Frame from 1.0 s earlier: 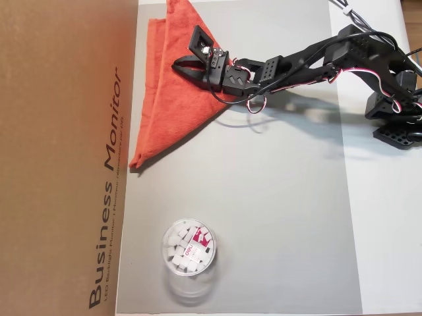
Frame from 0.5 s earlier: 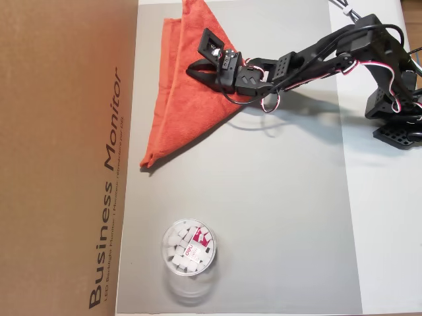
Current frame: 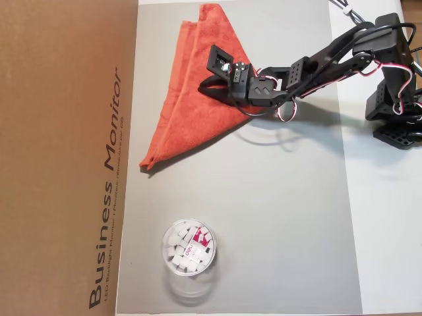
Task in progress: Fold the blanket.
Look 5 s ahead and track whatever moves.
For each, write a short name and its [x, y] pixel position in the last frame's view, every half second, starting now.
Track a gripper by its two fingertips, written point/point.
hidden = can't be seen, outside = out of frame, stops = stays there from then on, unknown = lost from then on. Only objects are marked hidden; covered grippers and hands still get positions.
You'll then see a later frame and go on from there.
orange towel: [200, 90] [207, 91] [214, 91] [220, 92] stops
gripper: [199, 89]/[199, 89] [210, 93]/[210, 93] [226, 95]/[226, 95] [236, 88]/[236, 88] [255, 82]/[255, 82] [281, 95]/[281, 95] [307, 109]/[307, 109] [311, 116]/[311, 116] [314, 122]/[314, 122] stops

